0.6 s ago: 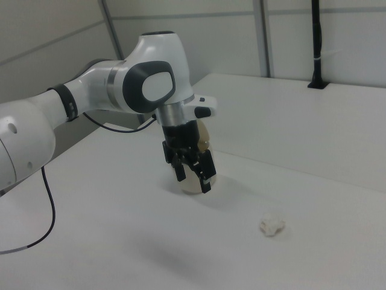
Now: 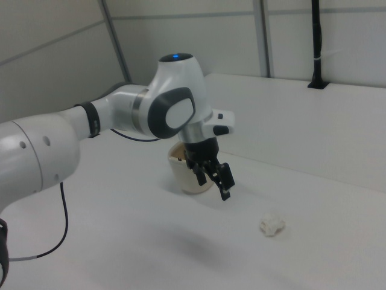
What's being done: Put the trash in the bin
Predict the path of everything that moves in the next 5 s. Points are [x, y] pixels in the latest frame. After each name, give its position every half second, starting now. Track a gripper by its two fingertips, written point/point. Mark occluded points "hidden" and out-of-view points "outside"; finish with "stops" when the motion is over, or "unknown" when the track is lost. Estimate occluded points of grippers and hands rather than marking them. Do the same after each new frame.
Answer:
crumpled white paper ball: [272, 225] [272, 225] [272, 225] [282, 231] [282, 218] [269, 197] [225, 166] [191, 141] hidden hidden hidden
gripper: [226, 198]/[205, 185] [250, 209]/[230, 192] [269, 220]/[253, 201] [288, 242]/[272, 223] [280, 234]/[272, 224] [269, 199]/[266, 195] [208, 162]/[205, 159] [186, 151]/[182, 146] [187, 154]/[176, 141] [184, 165]/[169, 153] [192, 178]/[172, 170]

